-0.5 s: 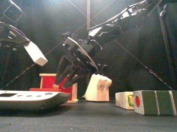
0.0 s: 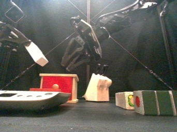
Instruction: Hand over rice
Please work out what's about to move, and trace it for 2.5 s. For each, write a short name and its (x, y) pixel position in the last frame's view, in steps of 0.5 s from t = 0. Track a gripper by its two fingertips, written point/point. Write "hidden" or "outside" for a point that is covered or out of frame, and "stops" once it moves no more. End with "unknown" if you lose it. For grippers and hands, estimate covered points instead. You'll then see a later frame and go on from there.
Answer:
white rice block: (36, 53) (39, 52) (40, 51) stops
left gripper: (29, 44)/(30, 42) (33, 43)/(34, 40) (34, 42)/(35, 40) stops
right gripper: (63, 66)/(68, 70) (49, 51)/(54, 57) (44, 46)/(51, 56) (42, 49)/(52, 58) (41, 51)/(51, 57) (41, 53)/(48, 56)

